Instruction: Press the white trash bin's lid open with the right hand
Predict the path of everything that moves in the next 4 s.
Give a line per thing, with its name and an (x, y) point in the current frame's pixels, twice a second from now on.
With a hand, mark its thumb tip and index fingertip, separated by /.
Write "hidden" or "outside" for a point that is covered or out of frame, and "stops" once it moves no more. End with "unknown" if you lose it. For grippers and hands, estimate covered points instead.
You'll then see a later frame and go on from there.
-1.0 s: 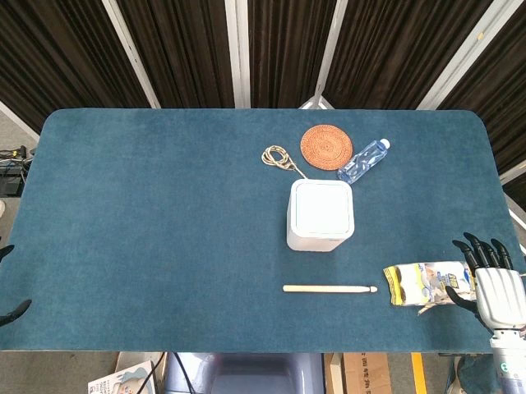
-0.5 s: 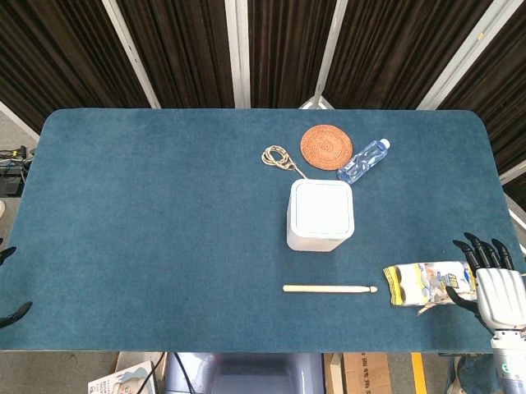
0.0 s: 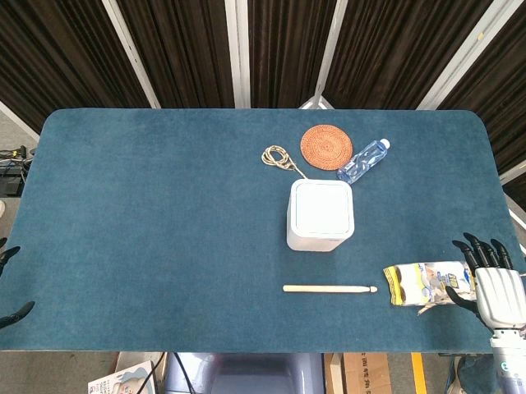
left robot hand: (35, 302)/(20, 247) (21, 292)/(0, 239) (27, 290)/(6, 237) (25, 290)/(3, 236) (24, 290)/(2, 236) (23, 291)/(0, 236) (21, 291)/(0, 236) (21, 290)/(0, 236) (31, 297)/(14, 243)
right robot hand: (446, 286)/(452, 241) (422, 278)/(422, 232) (398, 249)/(385, 219) (374, 245)/(355, 218) (358, 244)/(338, 219) (353, 248)/(334, 224) (352, 246)/(334, 227) (388, 225)/(385, 178) (430, 262)/(431, 218)

